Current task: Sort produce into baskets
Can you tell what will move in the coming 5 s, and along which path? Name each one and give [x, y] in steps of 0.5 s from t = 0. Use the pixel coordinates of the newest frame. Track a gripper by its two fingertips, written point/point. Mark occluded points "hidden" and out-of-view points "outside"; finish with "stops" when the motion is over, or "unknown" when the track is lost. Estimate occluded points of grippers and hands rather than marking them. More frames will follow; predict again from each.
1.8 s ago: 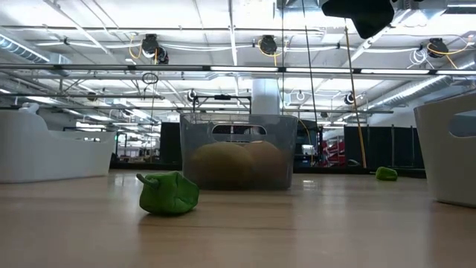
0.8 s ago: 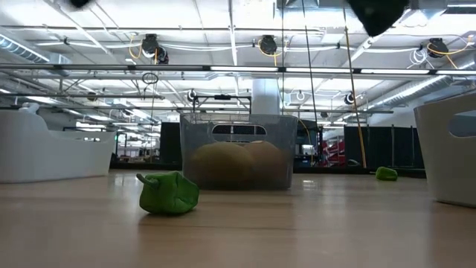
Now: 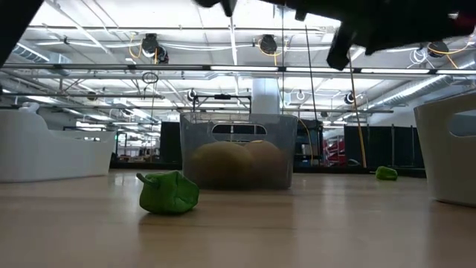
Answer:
robot's left gripper: outside [451, 45]/outside [281, 38]/[291, 33] [175, 46]/[179, 49] [116, 120]/[130, 124] [103, 153]/[119, 156] [100, 158]/[118, 161] [98, 162]/[115, 166] [100, 163]/[112, 167] [104, 164]/[108, 166] [112, 138]/[117, 138]
robot's right gripper: outside outside [370, 18]/[366, 33] [362, 89]/[368, 90] [334, 91]/[340, 92] [315, 92]/[319, 89] [315, 101]/[319, 96] [307, 95]/[312, 90] stops

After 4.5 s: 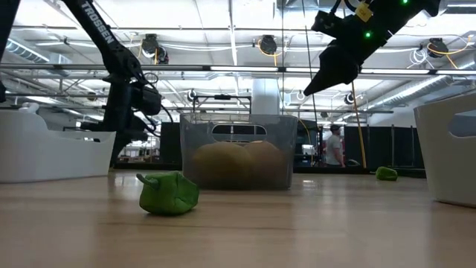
robot's left gripper: [104, 164]/[108, 166] [112, 138]/[117, 138] [105, 89]/[109, 85] [71, 101]/[74, 95] [88, 87]/[89, 68] [32, 73]/[11, 33] [158, 97]/[113, 61] [229, 114]/[183, 110] [182, 156]/[122, 163] [188, 197]/[129, 216] [198, 191]/[141, 209]
robot's right gripper: [305, 93]/[309, 88] [305, 93]/[309, 88] [303, 90]/[307, 86] [300, 87]/[305, 83] [299, 88]/[303, 84] [295, 85]/[299, 82] [299, 86]/[300, 90] [324, 89]/[321, 95] [325, 84]/[321, 90] stops

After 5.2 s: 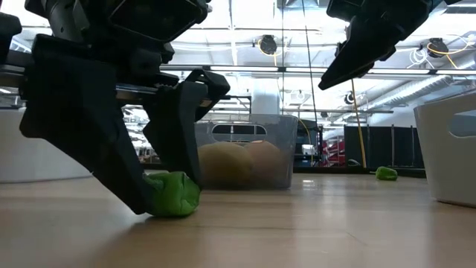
green plush pepper: [171, 194] [153, 132] [74, 80] [51, 116] hidden hidden hidden hidden hidden hidden hidden
robot's left gripper: [194, 192]/[147, 207] [171, 130]/[146, 130] [81, 73]/[72, 72] [49, 88]/[35, 92] [124, 48]/[115, 15] outside outside outside outside outside [45, 75]/[45, 74]

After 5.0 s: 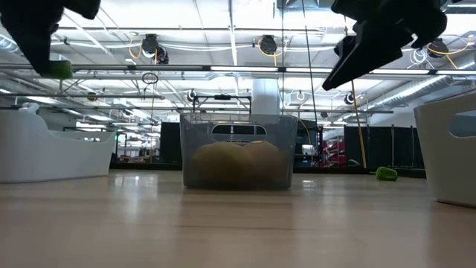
small green vegetable: [386, 174] [386, 174] [386, 174] [386, 174] [386, 174] [386, 174] [385, 174] [372, 163] [306, 104] [235, 57] [142, 57]
robot's left gripper: [45, 75]/[45, 74] [33, 108]/[33, 108] [44, 106]/[43, 105] [206, 64]/[208, 66] [211, 65]/[213, 62] [211, 71]/[212, 67] [210, 76]/[211, 71] [204, 85]/[204, 81] [201, 77]/[202, 73] [192, 92]/[196, 89] [192, 92]/[195, 90]
robot's right gripper: [331, 85]/[324, 89] [325, 112]/[319, 105] [349, 138]/[346, 135] [372, 144]/[373, 143] [377, 147]/[379, 146] [374, 164]/[380, 164] [382, 171]/[387, 170] [382, 178]/[387, 177] [330, 140]/[332, 141] [238, 51]/[239, 54] [141, 47]/[143, 50]

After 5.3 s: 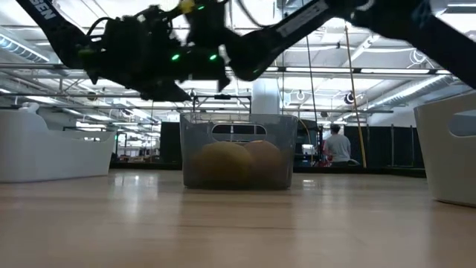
small green vegetable: [86, 57] [59, 98] hidden hidden hidden hidden hidden hidden hidden hidden hidden
robot's left gripper: [185, 99]/[191, 98] [185, 101]/[190, 100] [174, 108]/[182, 110] [148, 113]/[158, 118] stops
robot's right gripper: [92, 55]/[95, 57] [54, 81]/[63, 88] [87, 66]/[89, 84] [192, 127]/[196, 133] [234, 153]/[245, 152] [243, 163]/[256, 162] [245, 164]/[257, 163] [245, 165]/[258, 164] [245, 165]/[255, 165] [248, 166]/[251, 166] [247, 162]/[247, 162]

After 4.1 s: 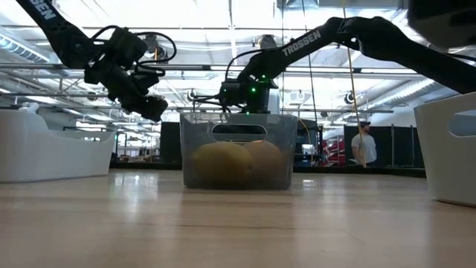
robot's left gripper: [151, 115]/[160, 120] [151, 115]/[161, 120] [151, 115]/[160, 120] [151, 115]/[160, 120] [193, 111]/[199, 108] [226, 132]/[234, 132] [232, 154]/[243, 157] [231, 168]/[242, 172] [235, 170]/[240, 173] [223, 141]/[227, 142] [119, 93]/[124, 91]
robot's right gripper: [246, 165]/[254, 165] [247, 166]/[249, 166] [242, 155]/[242, 155] [216, 136]/[216, 136] [283, 117]/[283, 117] [322, 114]/[322, 114] [334, 130]/[334, 130] stops

